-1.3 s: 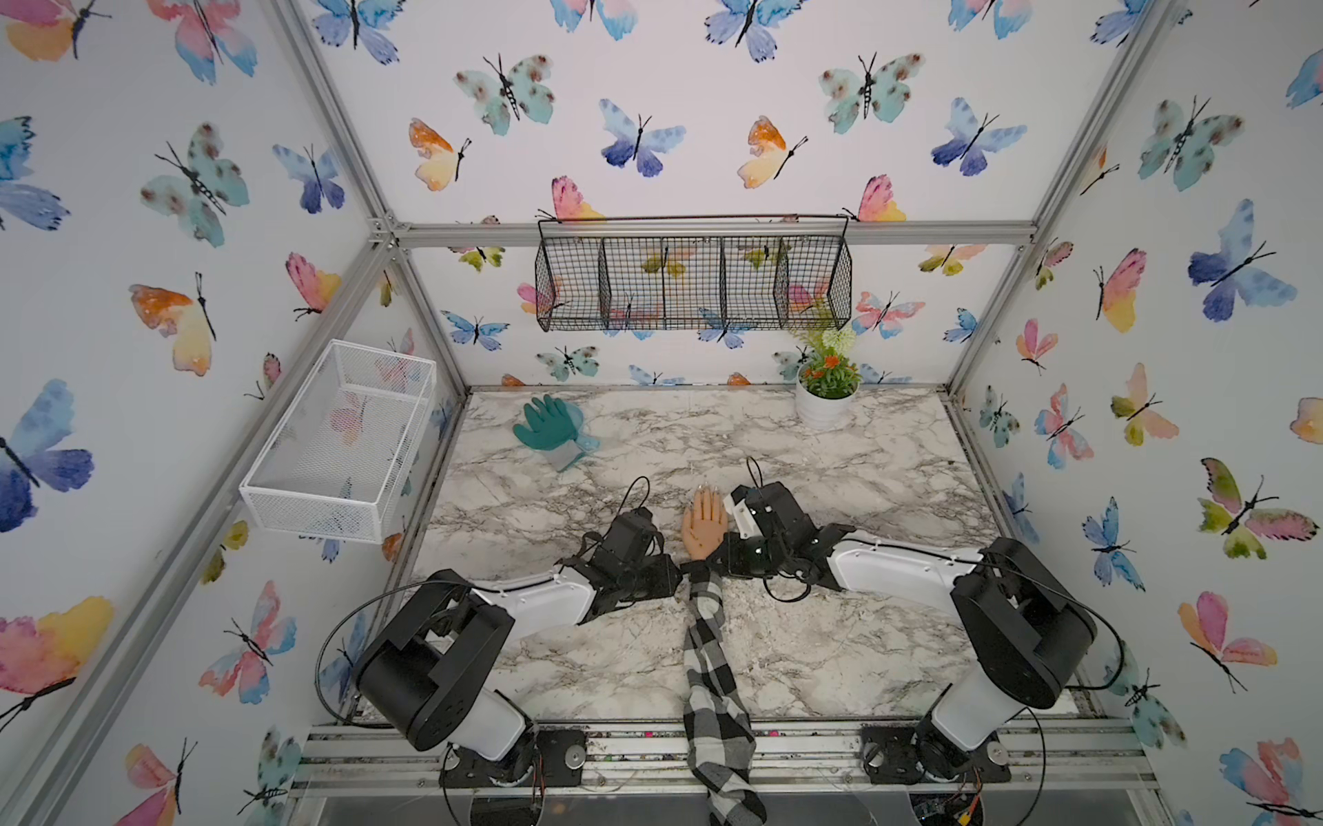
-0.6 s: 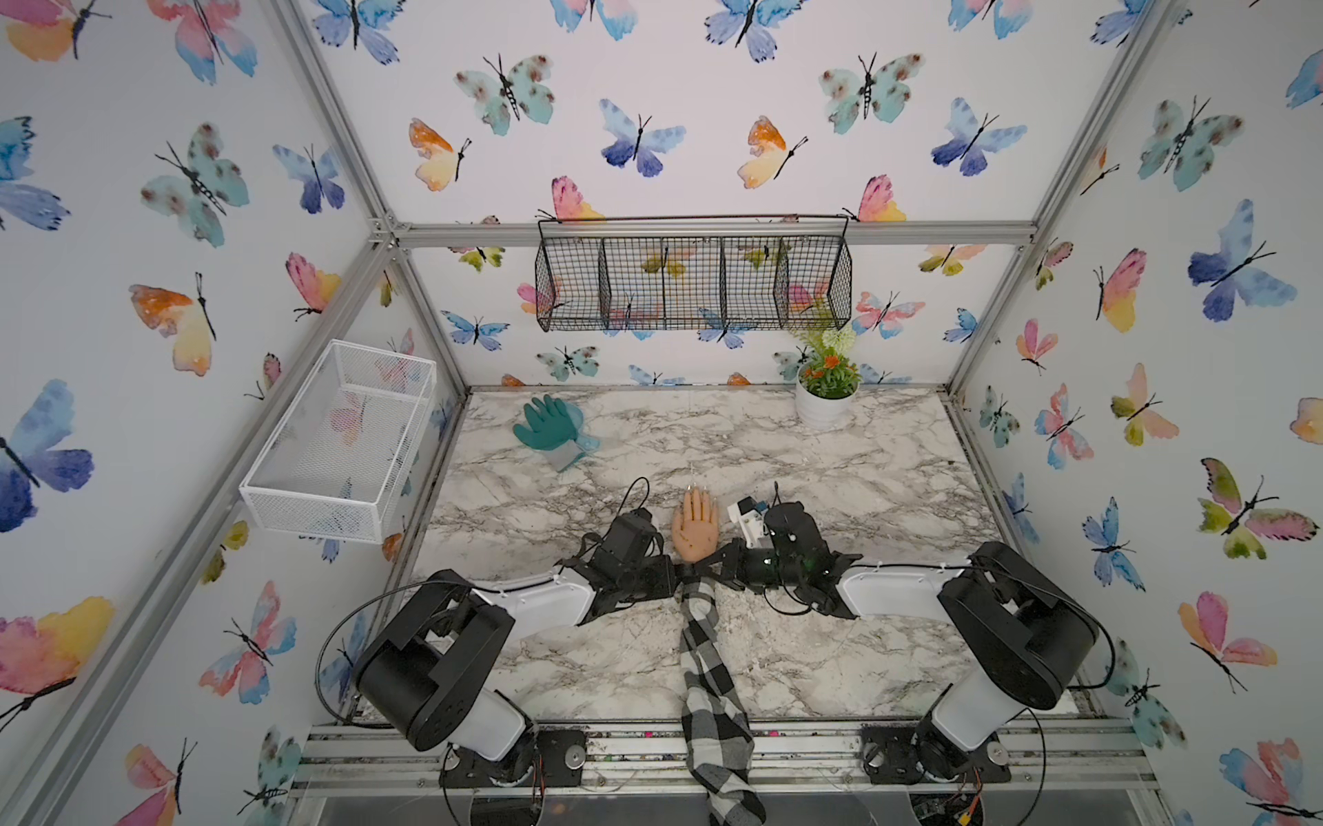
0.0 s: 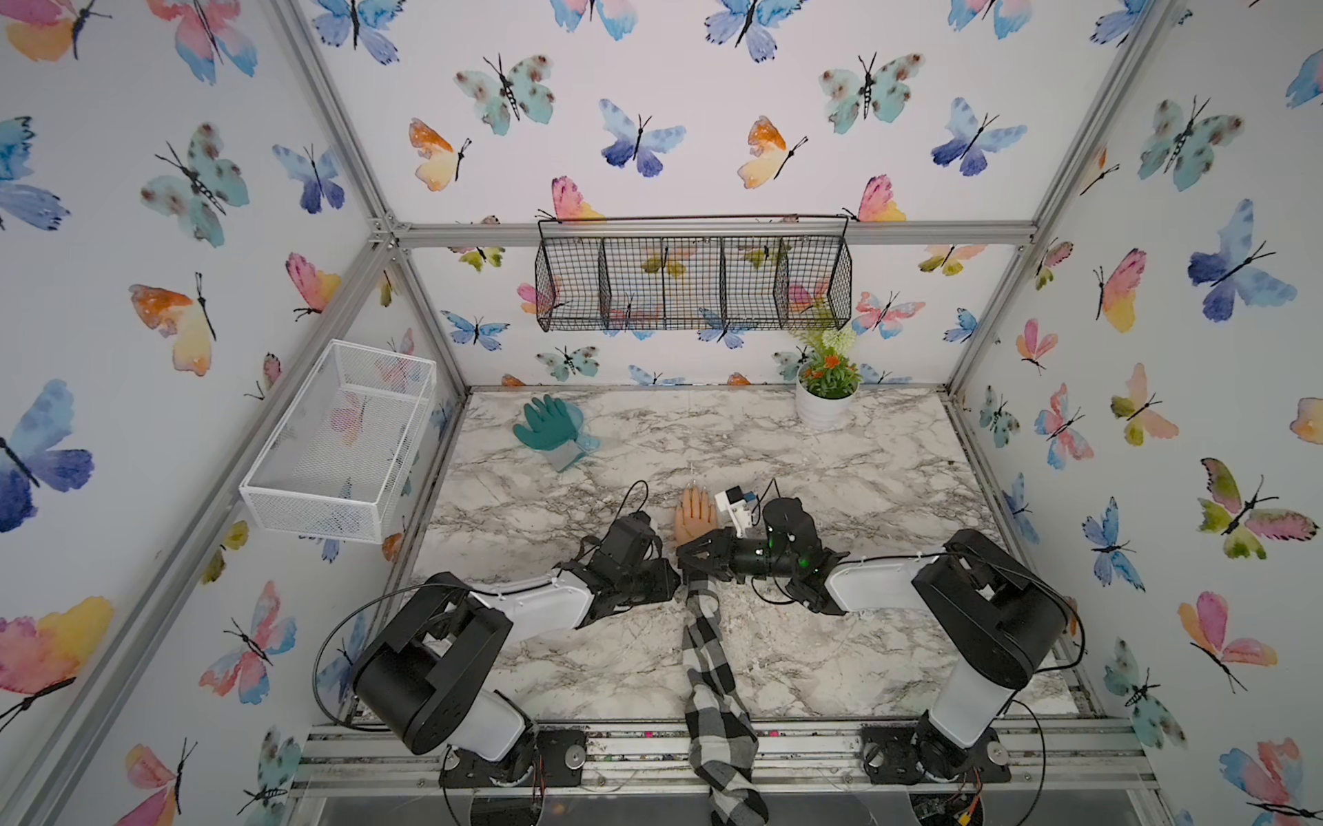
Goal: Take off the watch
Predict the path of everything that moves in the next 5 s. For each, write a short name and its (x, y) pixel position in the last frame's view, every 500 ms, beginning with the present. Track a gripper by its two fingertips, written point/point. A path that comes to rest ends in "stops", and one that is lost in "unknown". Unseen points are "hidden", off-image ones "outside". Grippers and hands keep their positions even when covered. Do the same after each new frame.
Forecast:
black wristwatch: (692, 570) (692, 568) (692, 568) (692, 568) (688, 568) (692, 568) (703, 570) (701, 566) (703, 564) (711, 562) (724, 558)
left gripper: (684, 582)/(684, 570) (682, 580)/(682, 568) (682, 580)/(682, 568) (682, 580)/(682, 568) (682, 578)/(682, 566) (680, 580)/(680, 568) (680, 582)/(678, 570) (689, 560)/(687, 548) (698, 559)/(696, 547) (699, 566)/(697, 553) (690, 580)/(686, 566)
right gripper: (680, 560)/(678, 549) (713, 556)/(707, 541) (713, 584)/(709, 572) (705, 578)/(705, 568) (690, 578)/(692, 568) (688, 576)/(694, 566) (692, 576)/(699, 566) (699, 574)/(704, 564) (703, 574)/(707, 564) (715, 572)/(719, 562) (726, 570)/(728, 558)

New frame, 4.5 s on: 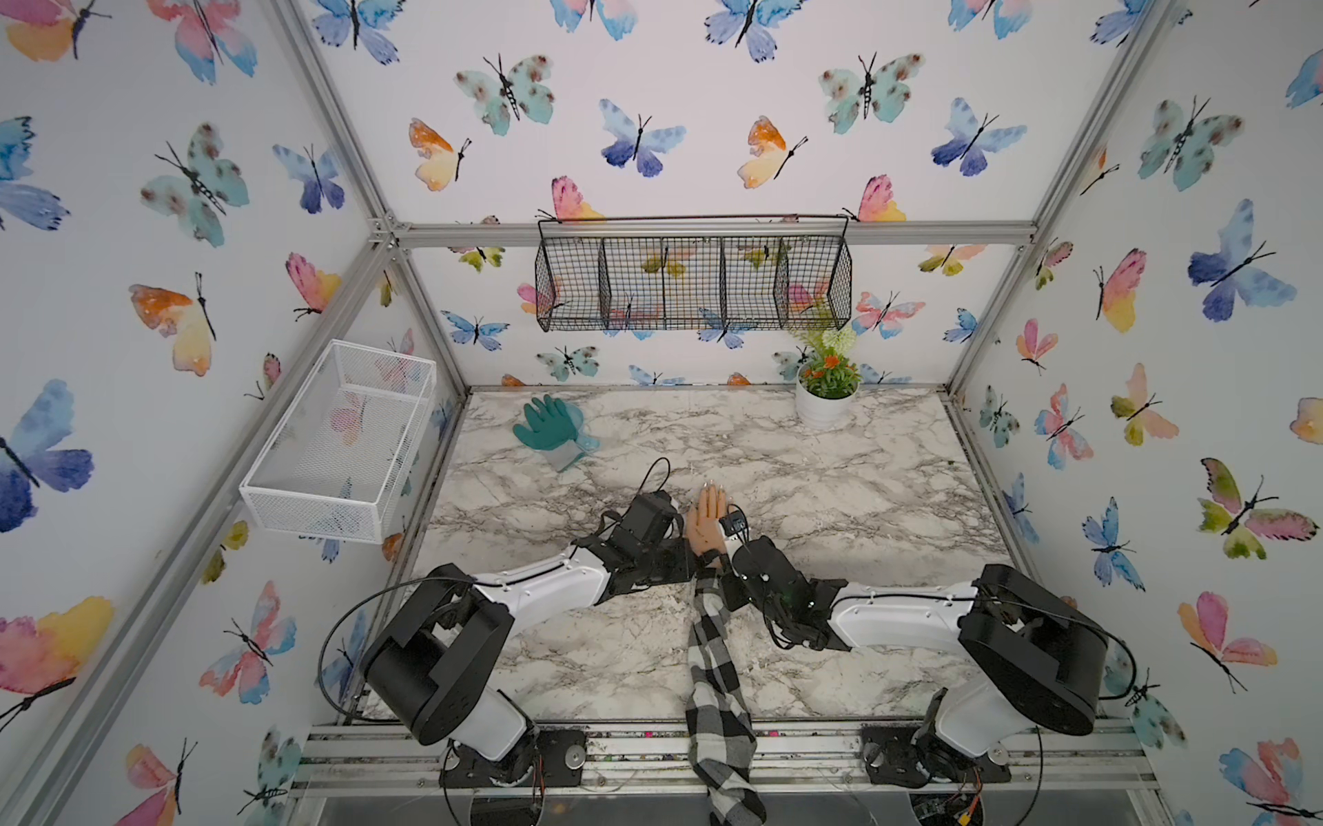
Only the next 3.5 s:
black wristwatch: (711, 562) (724, 558) (724, 559) (752, 554) (792, 553) (810, 555) stops
left gripper: (699, 566)/(697, 553) (690, 580)/(686, 566) (696, 565)/(693, 552) (697, 558)/(694, 544) (680, 547)/(680, 529) (638, 516)/(633, 490) (575, 534)/(562, 498) (564, 550)/(551, 510)
right gripper: (715, 572)/(719, 562) (726, 570)/(728, 558) (730, 564)/(732, 553) (763, 553)/(767, 544) (801, 556)/(806, 539) (825, 536)/(836, 505) (854, 531)/(863, 497) (859, 533)/(867, 497)

